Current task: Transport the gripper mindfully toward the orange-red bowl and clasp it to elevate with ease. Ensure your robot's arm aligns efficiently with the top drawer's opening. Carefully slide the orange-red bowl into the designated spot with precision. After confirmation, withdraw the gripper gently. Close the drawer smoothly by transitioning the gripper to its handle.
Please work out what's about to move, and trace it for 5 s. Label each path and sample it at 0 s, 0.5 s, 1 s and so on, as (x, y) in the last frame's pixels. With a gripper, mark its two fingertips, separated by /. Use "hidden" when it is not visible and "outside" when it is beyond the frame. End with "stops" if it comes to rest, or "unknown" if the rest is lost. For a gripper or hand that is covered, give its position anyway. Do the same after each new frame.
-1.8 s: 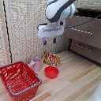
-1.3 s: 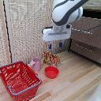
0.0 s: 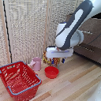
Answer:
orange-red bowl: (52, 72) (52, 72) (52, 72) (52, 72) (52, 72) (52, 71) (52, 67) (52, 59) (51, 46) (50, 33) (49, 20)
gripper: (63, 61)/(54, 62) (64, 67)/(55, 67) (65, 71)/(56, 71) (63, 73)/(58, 73) (60, 73)/(59, 73) (60, 71)/(60, 71) (60, 65)/(60, 65) (60, 56)/(60, 56) (59, 45)/(59, 45) (57, 33)/(57, 33) (57, 19)/(56, 20)

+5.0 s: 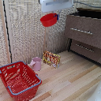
orange-red bowl: (49, 20) (54, 10) (61, 2) hidden hidden (84, 0) (88, 4) (88, 11) hidden hidden hidden
gripper: (57, 19)/(56, 20) (60, 8)/(60, 8) outside outside outside outside (97, 4)/(96, 4) (97, 11)/(96, 11) (99, 13)/(93, 13) outside/(90, 7) outside/(91, 4)

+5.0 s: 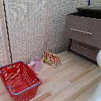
gripper: outside/(91, 4) outside/(92, 2) outside/(92, 0) outside outside/(86, 0) outside/(79, 5) (84, 1)/(75, 12) (79, 10)/(72, 20) (75, 19)/(69, 29) (74, 22)/(69, 31) (74, 25)/(70, 34)

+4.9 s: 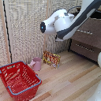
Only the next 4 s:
brown fabric drawer: (85, 30) (85, 30) (85, 30) (85, 30) (86, 29) (87, 27) (89, 26) (91, 25) (93, 25)
gripper: (74, 24)/(70, 33) (76, 29)/(73, 37) (78, 30)/(76, 39) (78, 30)/(77, 35) (79, 28)/(79, 30) (81, 25)/(81, 26) (84, 25)/(84, 26) (89, 24)/(88, 26) (91, 24)/(90, 25)

